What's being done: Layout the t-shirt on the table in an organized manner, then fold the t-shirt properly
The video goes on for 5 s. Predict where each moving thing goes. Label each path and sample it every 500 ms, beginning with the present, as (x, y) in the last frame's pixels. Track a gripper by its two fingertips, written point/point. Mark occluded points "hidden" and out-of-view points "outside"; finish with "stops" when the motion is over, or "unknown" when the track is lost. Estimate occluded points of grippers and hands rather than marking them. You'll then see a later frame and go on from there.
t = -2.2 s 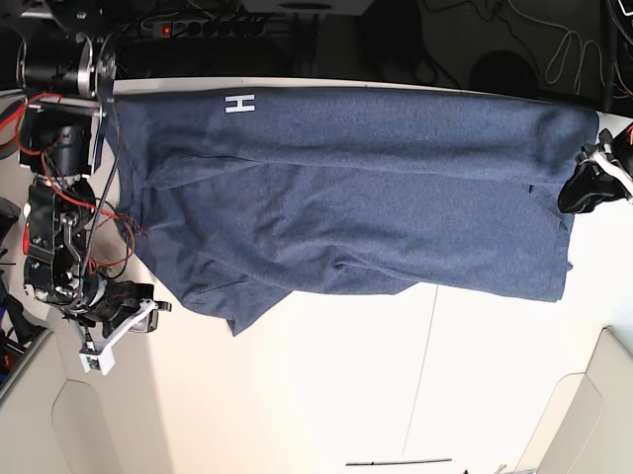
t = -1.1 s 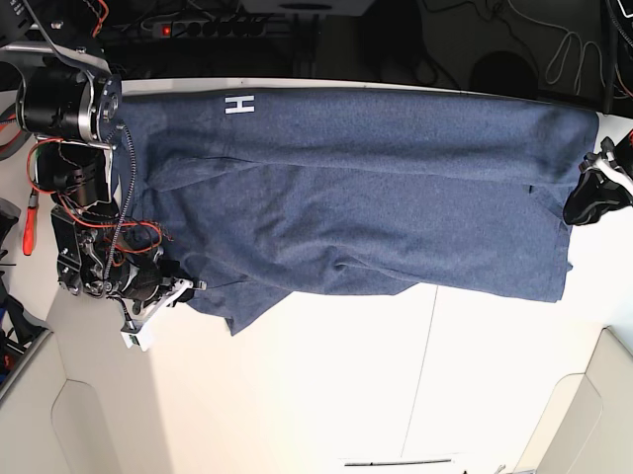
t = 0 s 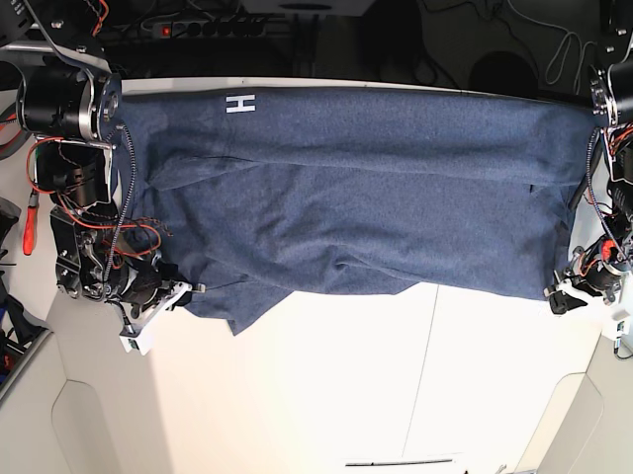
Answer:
navy blue t-shirt: (340, 195) (341, 196) (342, 198) (343, 199) (342, 195) (341, 190) (339, 186) (338, 180) (336, 173) (334, 167) (334, 167)
robot's left gripper: (576, 303)/(554, 310) (569, 280)/(548, 288) (544, 298)/(531, 303) (560, 316)/(559, 317) (587, 282)/(587, 282) (588, 259)/(588, 260) (578, 238)/(577, 238) (592, 244)/(592, 244) (587, 217)/(586, 217) (592, 217)/(585, 225) (600, 234)/(595, 242)
robot's right gripper: (184, 300)/(183, 300) (186, 302)/(185, 302) (186, 302)/(185, 302) (178, 314)/(177, 314) (159, 294)/(158, 294) (113, 281)/(111, 281) (130, 238)/(129, 237) (101, 225)/(100, 224) (103, 214)/(102, 214) (111, 222)/(94, 218) (137, 283)/(116, 278)

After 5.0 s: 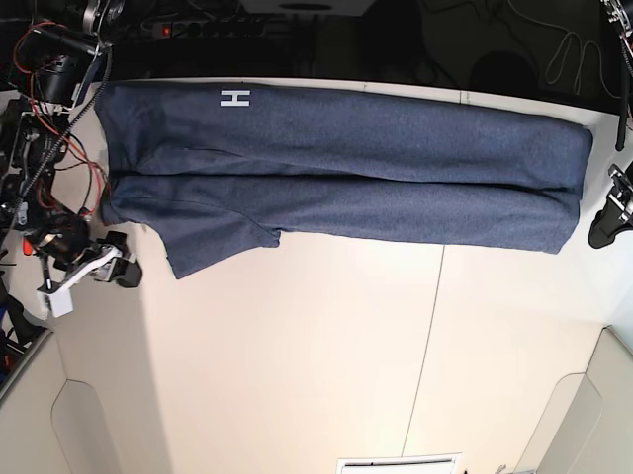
navy blue t-shirt: (334, 167) (335, 166) (335, 166) (336, 163) (337, 160) (337, 160) (336, 160) (335, 160) (323, 161) (292, 158) (275, 155)
robot's left gripper: (600, 234)/(595, 242) (600, 234)/(595, 242) (600, 233)/(595, 241) (597, 233)/(592, 241) (588, 231)/(583, 239) (607, 186)/(597, 204) (581, 186)/(563, 199) (569, 188)/(560, 195) (550, 219)/(550, 219) (411, 197)/(410, 197) (341, 175)/(340, 175)
robot's right gripper: (137, 283)/(116, 278) (218, 259)/(217, 258) (211, 265)/(209, 266) (234, 152)/(231, 152) (272, 197)/(256, 199) (263, 224)/(244, 229) (262, 225)/(244, 229) (216, 244)/(197, 245) (128, 253)/(112, 248) (96, 251)/(81, 244) (95, 248)/(80, 242)

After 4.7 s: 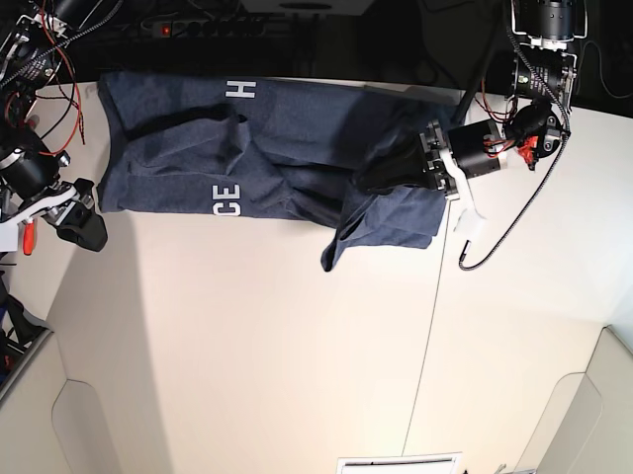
navy blue t-shirt: (278, 156) (273, 154) (272, 154) (272, 154) (272, 154) (272, 154) (269, 153) (309, 169) (355, 172) (345, 174) (344, 178)
robot's left gripper: (370, 184)/(369, 184) (329, 168)/(328, 168) (330, 190)/(320, 188) (339, 224)/(327, 214) (344, 223)/(332, 213) (350, 227)/(338, 218) (442, 195)/(441, 194) (423, 151)/(422, 151) (413, 149)/(413, 148) (411, 156)/(410, 156) (449, 190)/(449, 190)
robot's right gripper: (96, 248)/(80, 242) (95, 248)/(80, 242) (96, 248)/(80, 242) (72, 220)/(50, 209) (110, 171)/(98, 156) (144, 164)/(130, 152) (136, 158)/(135, 157) (249, 218)/(248, 218) (413, 200)/(410, 202) (474, 157)/(451, 182) (460, 248)/(431, 277)

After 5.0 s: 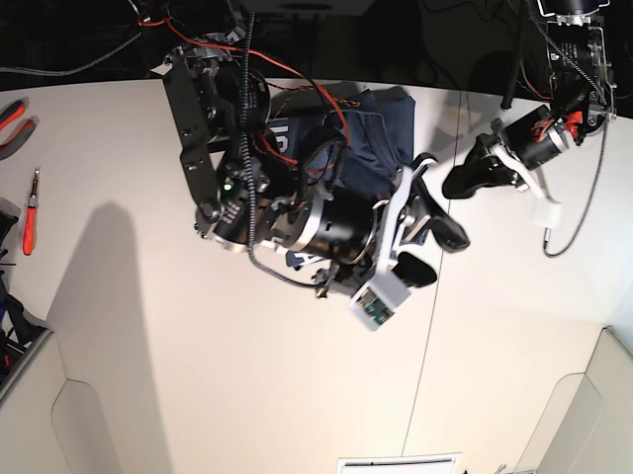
navy blue t-shirt: (344, 178) (344, 178) (344, 179) (363, 188) (381, 197) stops
robot's left gripper: (449, 190)/(449, 190) (408, 182)/(408, 182) (357, 163)/(357, 162) (425, 193)/(424, 193) (472, 276)/(471, 276) (505, 249)/(486, 243) (477, 175)/(462, 165) (463, 146)/(449, 131) (457, 165)/(439, 139) (451, 166)/(433, 140) (448, 154)/(437, 139)
robot's right gripper: (460, 248)/(431, 277) (261, 309)/(260, 309) (247, 269)/(247, 269) (247, 269)/(247, 269) (280, 262)/(280, 262) (293, 262)/(292, 262) (364, 206)/(364, 206) stops

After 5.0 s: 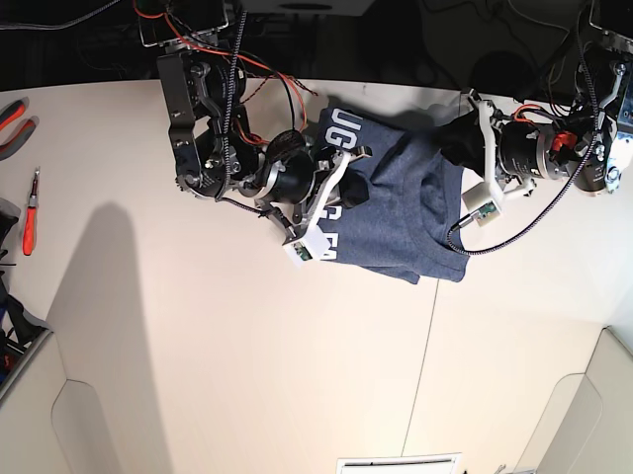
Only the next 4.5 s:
navy blue t-shirt: (386, 197) (388, 196) (395, 199) (395, 199) (386, 207) (311, 241) (137, 257) (96, 226) (87, 217) (86, 216)
robot's left gripper: (448, 154)/(437, 139) (463, 167)/(462, 166) (484, 198)/(473, 183) (528, 256)/(527, 256) (573, 294)/(572, 294) (555, 280)/(554, 279) (525, 282)/(525, 282) (514, 291)/(513, 291) (534, 295)/(534, 295) (584, 71)/(584, 71)
robot's right gripper: (360, 203)/(360, 203) (360, 203)/(360, 203) (359, 202)/(358, 202) (366, 236)/(366, 236) (407, 209)/(407, 209) (302, 236)/(302, 236) (119, 230)/(118, 230) (90, 227)/(90, 227) (35, 280)/(35, 280) (74, 83)/(73, 83)

